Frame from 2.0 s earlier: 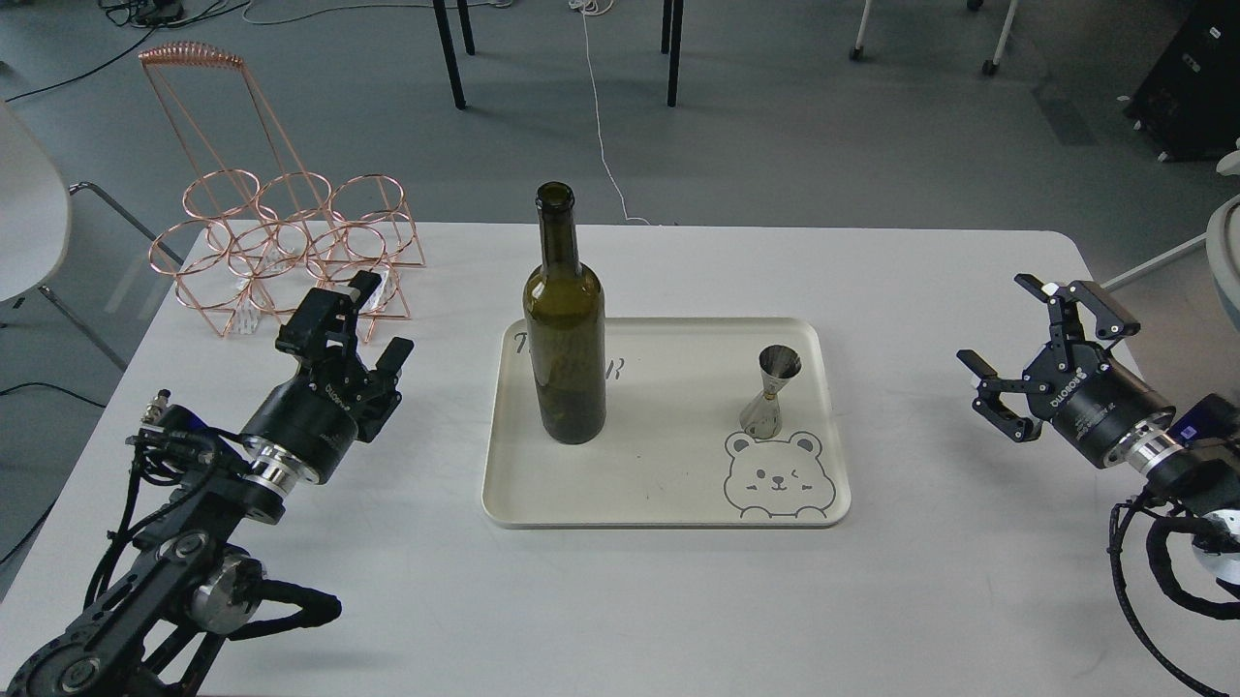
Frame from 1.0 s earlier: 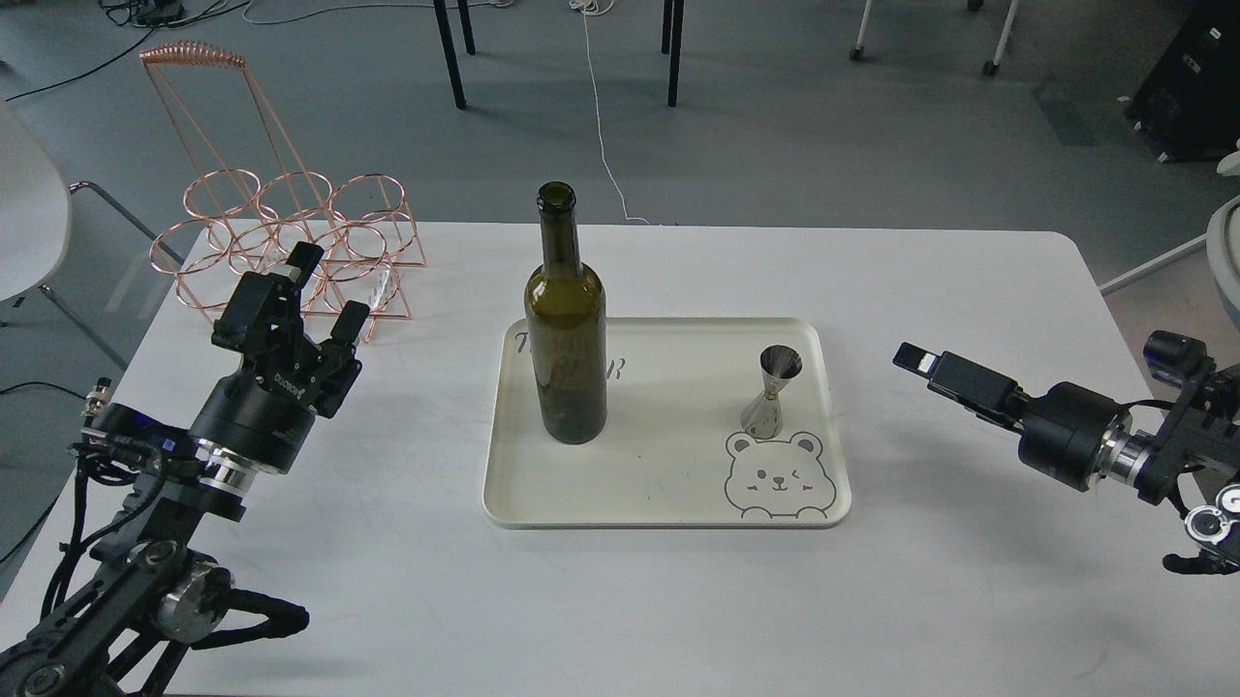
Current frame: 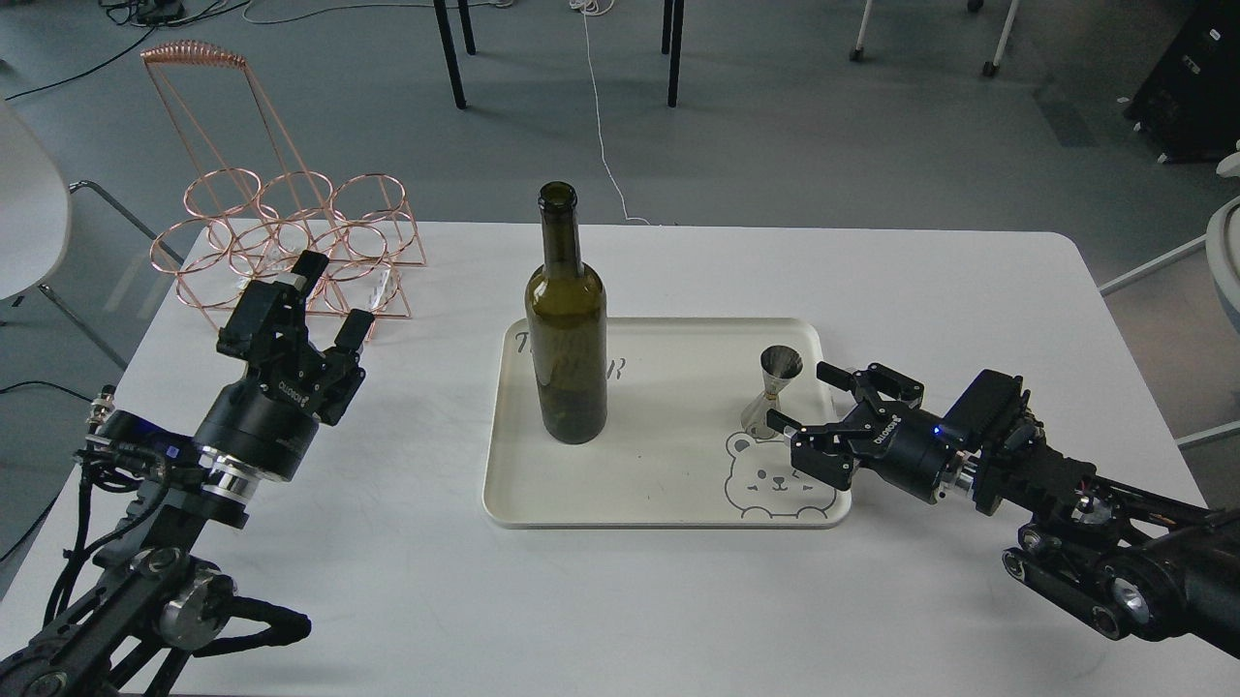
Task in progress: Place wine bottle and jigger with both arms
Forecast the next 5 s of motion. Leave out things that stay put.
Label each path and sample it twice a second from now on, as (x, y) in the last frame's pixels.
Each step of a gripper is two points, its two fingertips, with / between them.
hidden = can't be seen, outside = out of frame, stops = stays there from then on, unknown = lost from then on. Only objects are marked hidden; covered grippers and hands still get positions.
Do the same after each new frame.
steel jigger: (771, 391) (771, 391) (799, 368) (942, 304) (998, 339) (975, 360) (982, 368) (973, 368) (963, 370) stops
robot's right gripper: (766, 413)/(809, 373) (739, 384)/(757, 367) (763, 362)/(775, 351) (908, 274)/(922, 266) (971, 319)/(987, 313) (950, 343)/(965, 337) (948, 349)/(953, 347) (937, 349)/(948, 346) (926, 351)/(953, 343) (921, 367)/(983, 346) (987, 398)/(1049, 368)

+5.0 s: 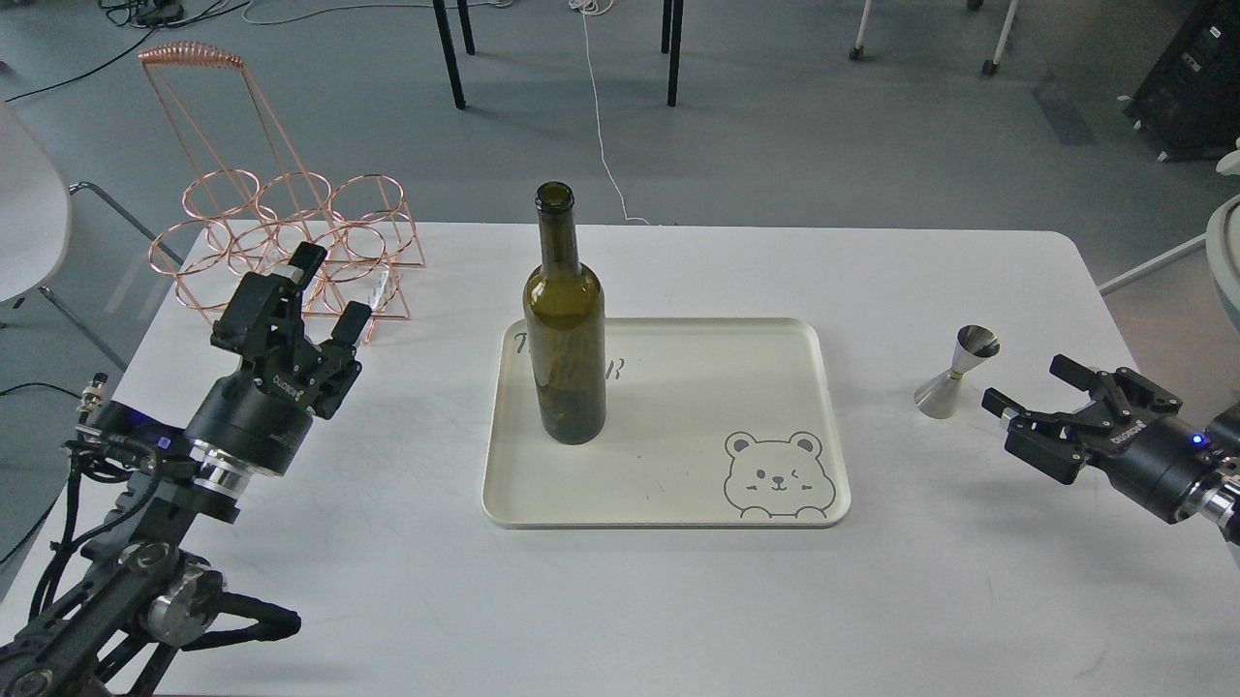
dark green wine bottle: (566, 331) (566, 331) (566, 331) (566, 331) (566, 331) (566, 331) (566, 331) (566, 331) (566, 331) (573, 337) (507, 288)
robot's left gripper: (313, 245)/(360, 299) (312, 236)/(360, 290) (335, 224)/(353, 266) (444, 300)/(393, 248) (526, 275)/(477, 212) (561, 275)/(514, 214) (587, 254)/(542, 202) (604, 250)/(566, 205) (628, 249)/(593, 207) (624, 237)/(610, 219) (618, 184)/(613, 177)
robot's right gripper: (987, 395)/(1049, 365) (1023, 181)/(1012, 244) (961, 237)/(914, 312) (969, 231)/(920, 306) (974, 225)/(925, 300) stops

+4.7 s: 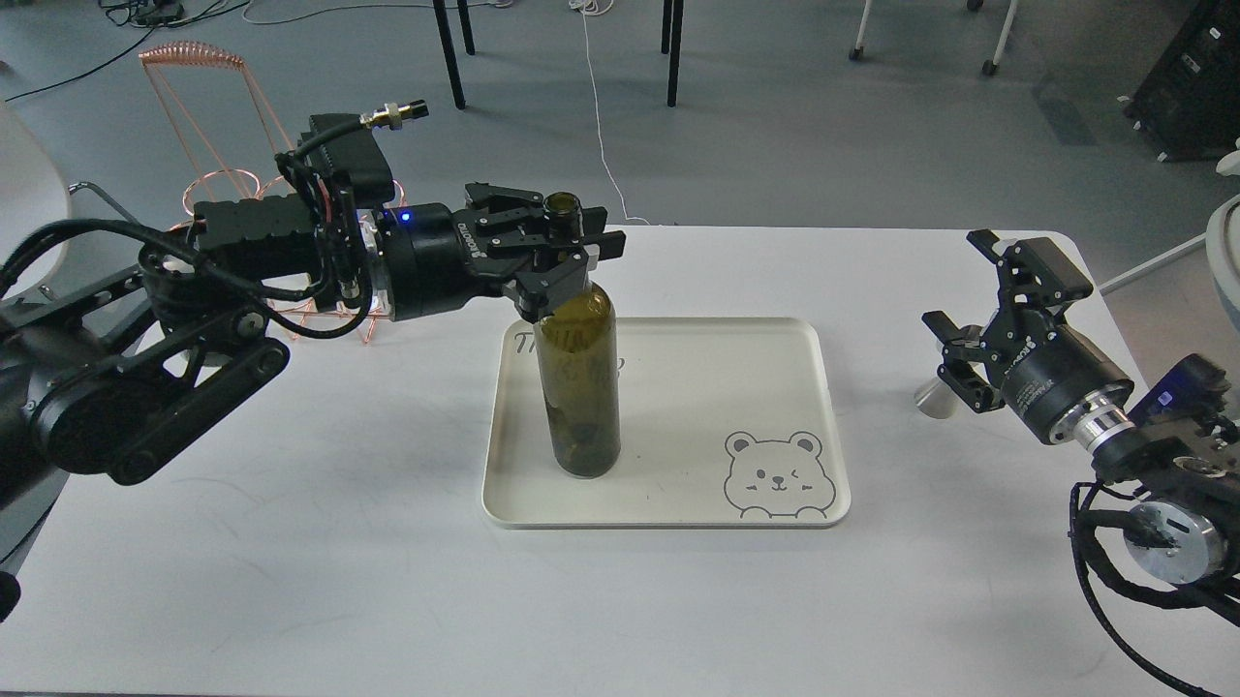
dark green wine bottle: (577, 354) (477, 260) (377, 166) (319, 131) (301, 130) (300, 133) (304, 143) (312, 162) (323, 181) (330, 204) (331, 222)
robot's left gripper: (618, 231)/(612, 224) (608, 120)/(603, 112) outside outside outside outside outside (319, 9)/(310, 5) (332, 34)/(316, 27) (339, 61)/(311, 49) (338, 79)/(301, 64)

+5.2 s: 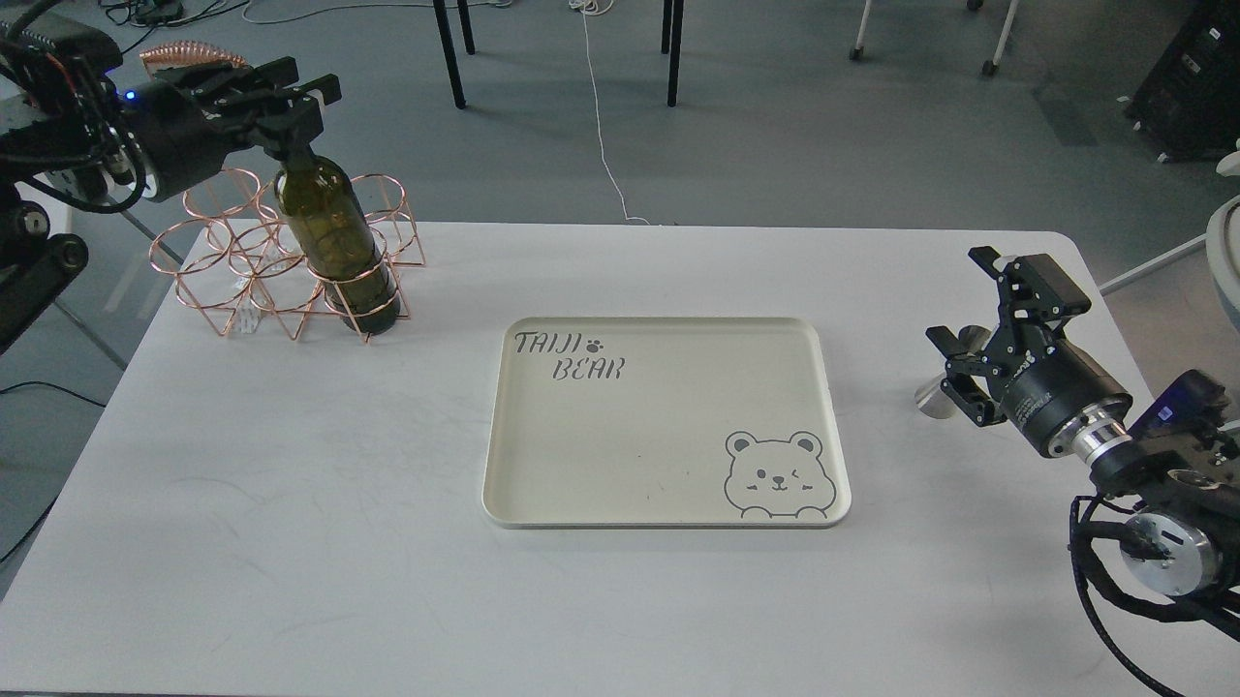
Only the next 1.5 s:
robot's left gripper: (345, 88)/(279, 62) (284, 18)/(218, 14) outside (323, 162)/(367, 227)
robot's right gripper: (977, 249)/(934, 322) (975, 245)/(931, 317) (954, 235)/(906, 307) (948, 237)/(900, 307)

